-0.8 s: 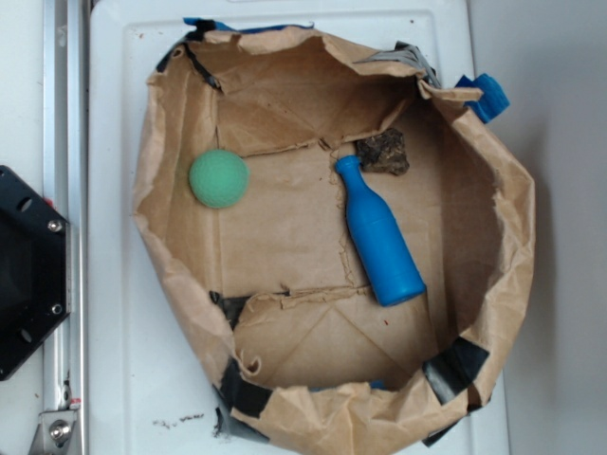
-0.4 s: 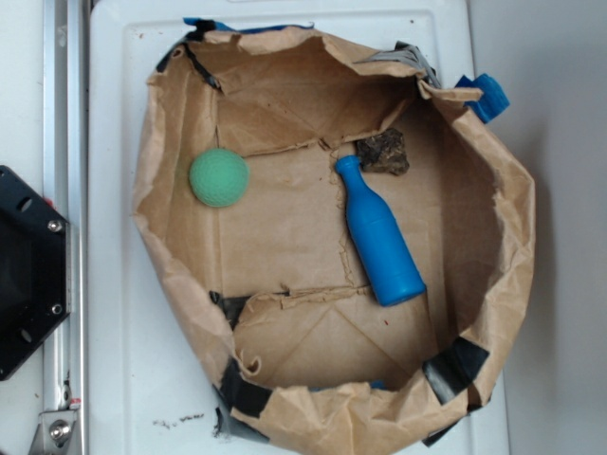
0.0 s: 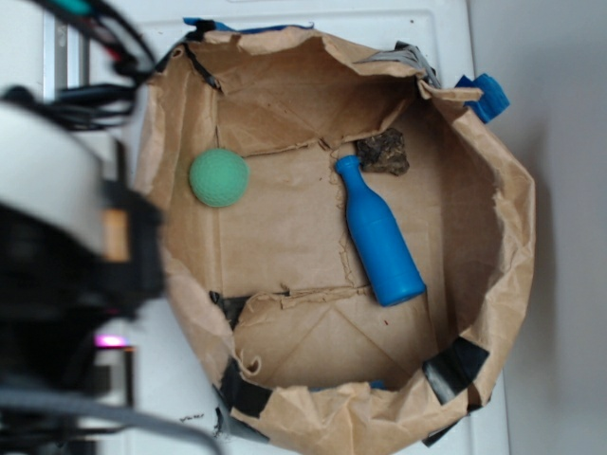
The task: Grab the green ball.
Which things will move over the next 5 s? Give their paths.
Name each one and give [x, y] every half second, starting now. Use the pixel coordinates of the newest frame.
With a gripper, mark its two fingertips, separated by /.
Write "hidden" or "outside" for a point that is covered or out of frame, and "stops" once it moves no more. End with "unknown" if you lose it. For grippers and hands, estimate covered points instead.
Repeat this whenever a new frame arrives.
robot's right gripper: [116, 194]/[120, 344] [297, 168]/[304, 290] [272, 139]/[293, 236] [265, 138]/[288, 234] [261, 138]/[284, 229] [231, 133]/[252, 216] [224, 122]/[245, 205] [233, 131]/[254, 208] [216, 157]/[229, 215] [218, 157]/[228, 208] [259, 171]/[269, 228]

